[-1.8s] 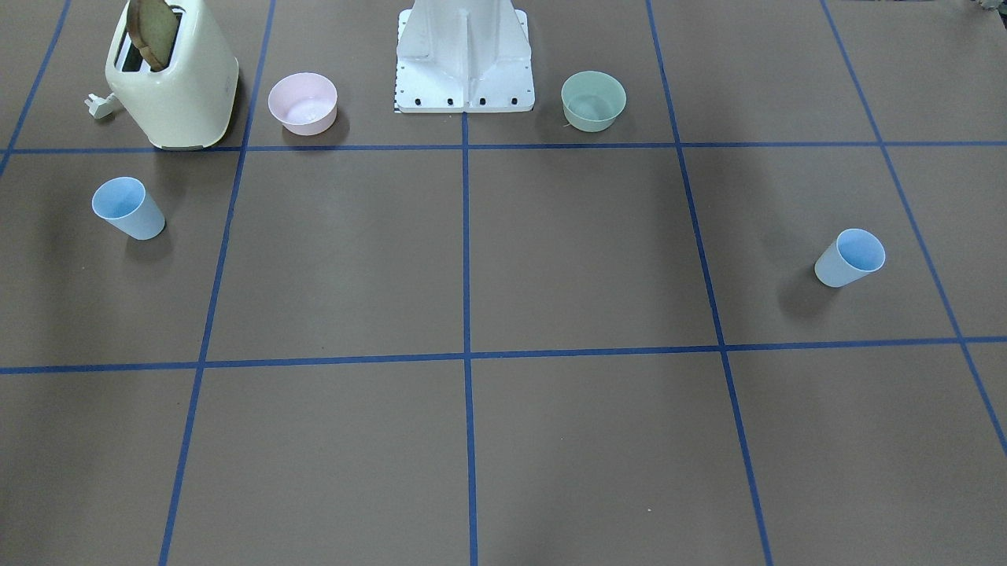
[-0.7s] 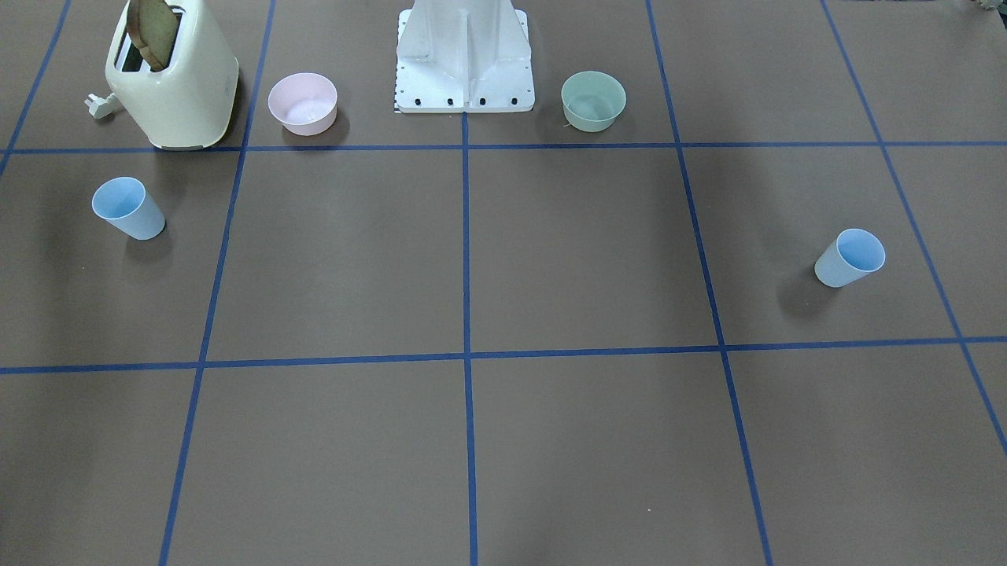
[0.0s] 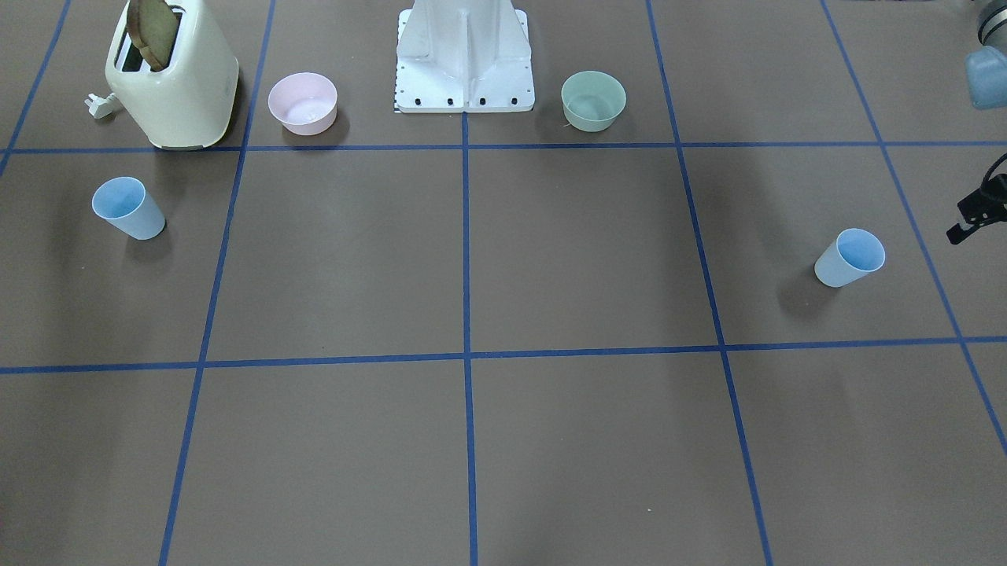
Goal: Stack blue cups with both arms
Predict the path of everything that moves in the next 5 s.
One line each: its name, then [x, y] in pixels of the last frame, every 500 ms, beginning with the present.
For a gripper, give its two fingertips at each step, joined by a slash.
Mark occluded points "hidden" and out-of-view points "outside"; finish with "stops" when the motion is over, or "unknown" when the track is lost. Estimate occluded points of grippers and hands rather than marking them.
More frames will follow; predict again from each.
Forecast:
robot's left gripper: outside/[955, 239] [962, 262]/[906, 253] [935, 268]/[880, 259] [929, 276]/[876, 266] [925, 277]/[872, 267] [922, 273]/[870, 263] [917, 262]/[867, 251] [906, 260]/[856, 248] [895, 261]/[857, 252] [886, 262]/[861, 256] [873, 260]/[870, 259]
robot's right gripper: outside outside outside outside [4, 226]/outside [15, 221]/outside [17, 221]/outside [17, 221]/outside [20, 219]/outside [26, 218]/outside [32, 217]/outside

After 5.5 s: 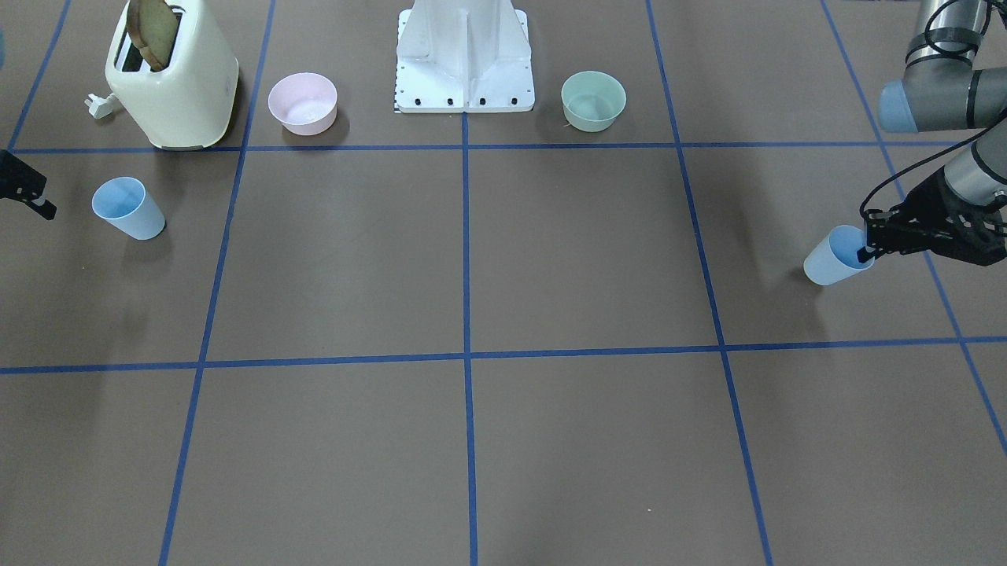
light blue cup: [129, 208] [129, 208] [129, 208] [129, 208] [129, 208] [129, 208] [130, 209] [132, 212] [143, 215] [168, 238] [193, 260]
light blue cup: [839, 255] [803, 249] [737, 246] [667, 243] [633, 238] [604, 233] [599, 232] [597, 231] [582, 230] [543, 236] [505, 242]
robot's left gripper: [862, 258]/[861, 258] [829, 251]/[828, 251] [770, 257]/[768, 257] [690, 244]/[689, 244] [644, 234]/[642, 234] [626, 231]/[625, 231] [623, 230]/[622, 230] [622, 229]/[621, 229] [608, 227]/[606, 227] [553, 233]/[552, 233] [517, 239]/[515, 240]
robot's right gripper: [54, 217]/outside [88, 206]/[31, 219] [117, 205]/[62, 217] [120, 205]/[65, 216] [117, 197]/[62, 209] [121, 199]/[70, 210] [124, 206]/[80, 215] [112, 215]/[102, 217] [119, 219]/[117, 219] [143, 244]/[141, 245] [175, 271]/[173, 271]

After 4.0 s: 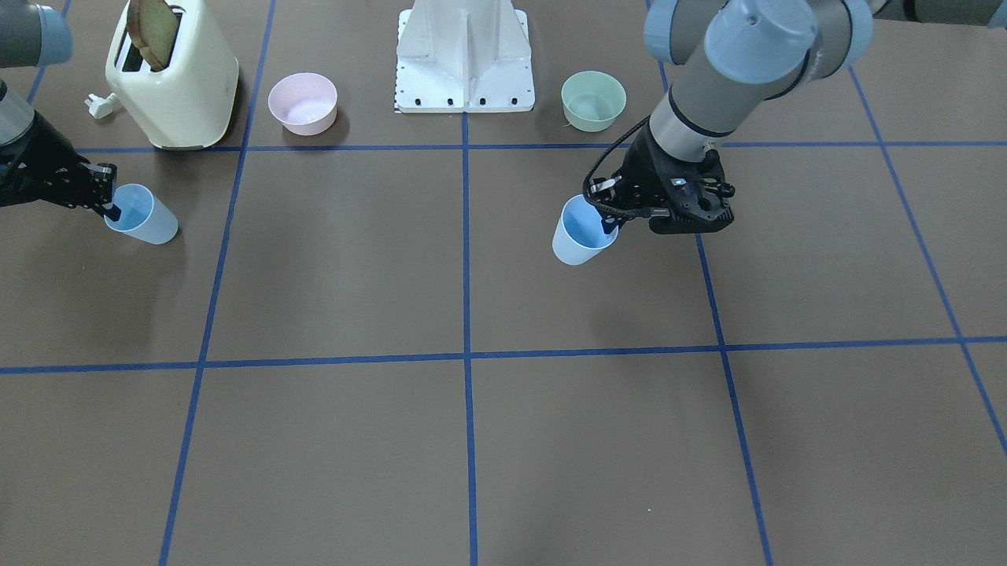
light blue cup: [142, 214] [167, 237] [192, 259] [205, 273] [203, 275] [200, 277] [198, 278] [197, 278] [200, 278] [244, 274] [302, 264]
light blue cup: [584, 230] [545, 236] [506, 242] [483, 245] [478, 244] stops
robot's left gripper: [610, 227]/[608, 227] [556, 233]/[554, 233] [518, 239]/[516, 239] [503, 239]/[502, 239] [493, 238]/[492, 238] [494, 237]/[492, 237] [496, 237]/[492, 238] [507, 235]/[477, 237] [517, 225]/[462, 226] [586, 233]/[529, 230] [730, 263]/[670, 255]
robot's right gripper: [118, 219]/[116, 219] [142, 243]/[140, 243] [174, 271]/[173, 271] [180, 280]/[178, 280] [175, 283]/[173, 284] [173, 284]/[171, 284] [172, 284]/[170, 285] [170, 285]/[168, 285] [173, 285]/[171, 285] [206, 282]/[204, 282] [285, 274]/[283, 274]

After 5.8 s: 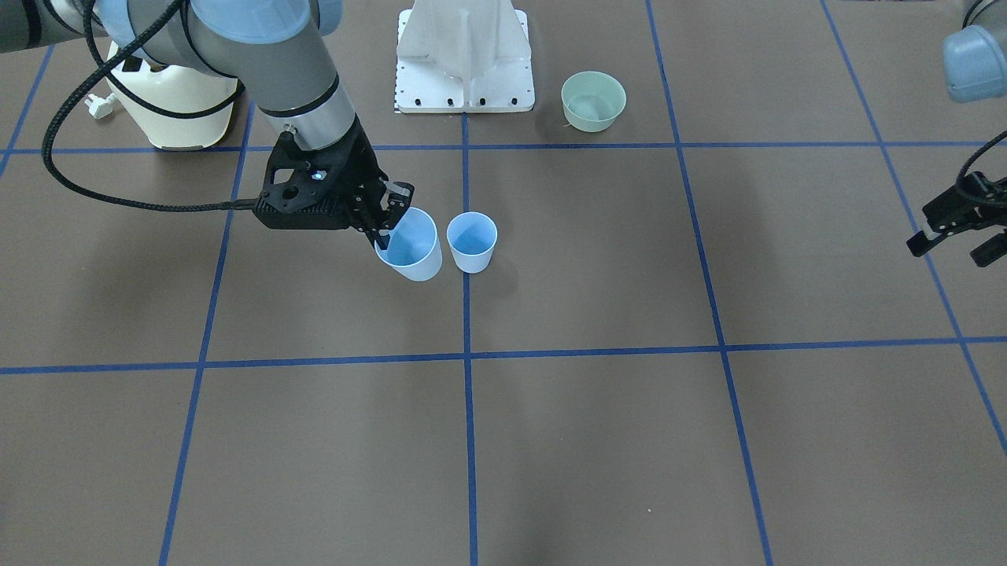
light blue cup: [409, 244] [440, 228] [454, 221] [465, 215] stops
robot's left gripper: [971, 262]/[911, 251] outside/[954, 242] outside/[962, 237] stops
robot's right gripper: [384, 247]/[382, 247] [417, 230]/[415, 230] [438, 220]/[436, 220] stops

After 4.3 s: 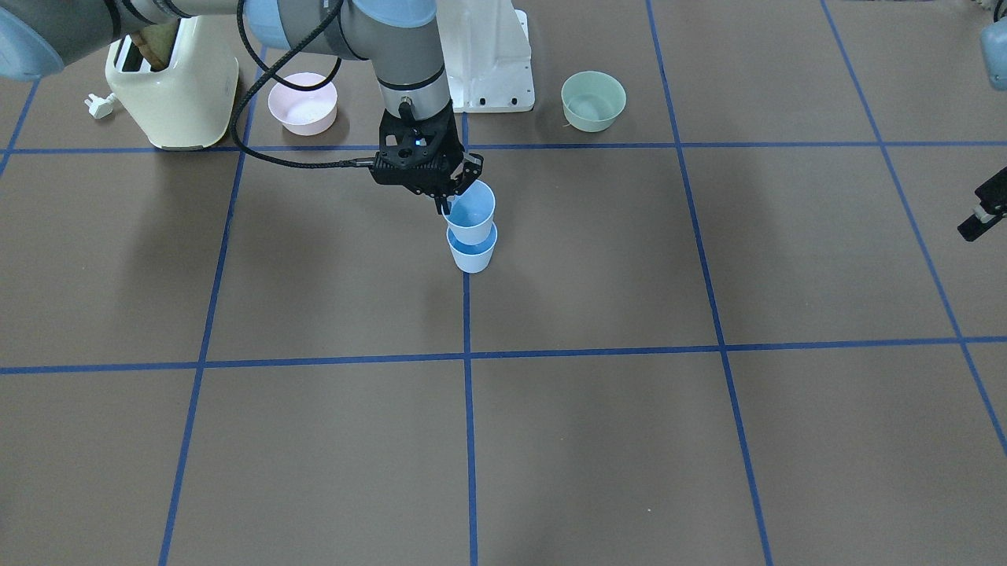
light blue cup: [469, 212] [469, 213] [470, 215] [471, 217] [471, 228] [472, 237] stops
robot's left gripper: outside/[966, 237] outside/[966, 236] outside/[967, 236] outside/[966, 235] outside/[966, 236] outside/[967, 237] outside/[967, 227] outside/[977, 218] outside outside outside
robot's right gripper: [446, 213]/[444, 213] [445, 216]/[443, 216] [446, 217]/[444, 217] [447, 217]/[442, 217] [463, 218]/[424, 218] [439, 235]/[374, 239] [249, 291]/[171, 304] [37, 294]/outside outside outside outside

